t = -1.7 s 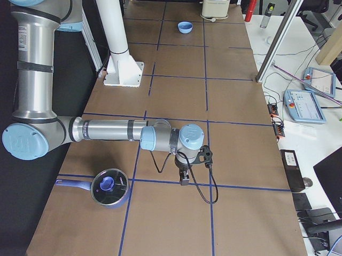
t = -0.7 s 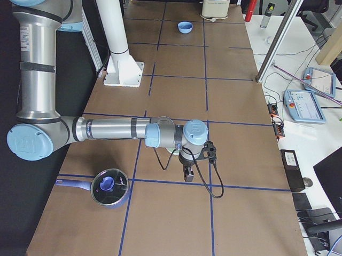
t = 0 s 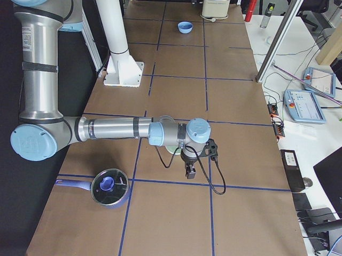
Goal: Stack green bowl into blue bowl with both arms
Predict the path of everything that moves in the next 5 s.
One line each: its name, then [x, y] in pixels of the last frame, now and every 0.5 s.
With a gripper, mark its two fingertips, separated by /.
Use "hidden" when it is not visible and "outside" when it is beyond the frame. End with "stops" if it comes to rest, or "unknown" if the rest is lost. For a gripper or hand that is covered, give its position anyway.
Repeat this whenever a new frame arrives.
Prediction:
blue bowl: [185, 27] [185, 27] [185, 27] [189, 28] [190, 38] [188, 59] [184, 70] [182, 73] stops
robot's left gripper: [195, 8]/[193, 12] [191, 23]/[190, 27] [188, 28]/[187, 31] [188, 30]/[188, 31] [194, 35]/[194, 35] [188, 59]/[188, 60] [182, 71]/[182, 71] [181, 71]/[181, 72] [185, 51]/[185, 56] [193, 22]/[191, 27] [194, 1]/[191, 5]
robot's right gripper: [184, 157]/[188, 175] [184, 157]/[187, 175] [183, 157]/[187, 175] [183, 157]/[187, 175] [183, 157]/[187, 175] [183, 157]/[187, 175] [183, 157]/[186, 175] [184, 157]/[187, 175] [188, 152]/[191, 170] [190, 145]/[194, 162] [194, 140]/[196, 156]

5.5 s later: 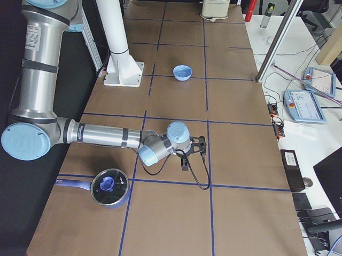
green bowl: hidden hidden [176, 141] [180, 128] [189, 104] [194, 85] [189, 78] [184, 71] [183, 70] [182, 71] hidden
robot's right gripper: [186, 149]/[187, 166] [181, 146]/[181, 162] [176, 150]/[176, 159] [176, 148]/[176, 149] [188, 122]/[188, 123] [190, 84]/[190, 84] [182, 73]/[182, 74] [181, 74]/[180, 76] [180, 74]/[179, 75] [184, 71]/[180, 78] [194, 78]/[192, 87]

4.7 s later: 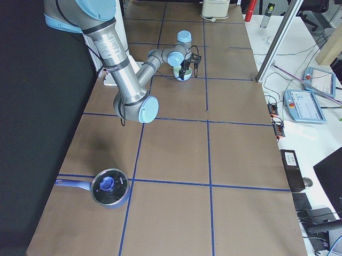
robot's right gripper: [187, 71]/[183, 80] [201, 87]/[200, 97] [205, 123]/[208, 138] [182, 164]/[185, 182] [174, 168]/[174, 187] [175, 167]/[176, 186] stops

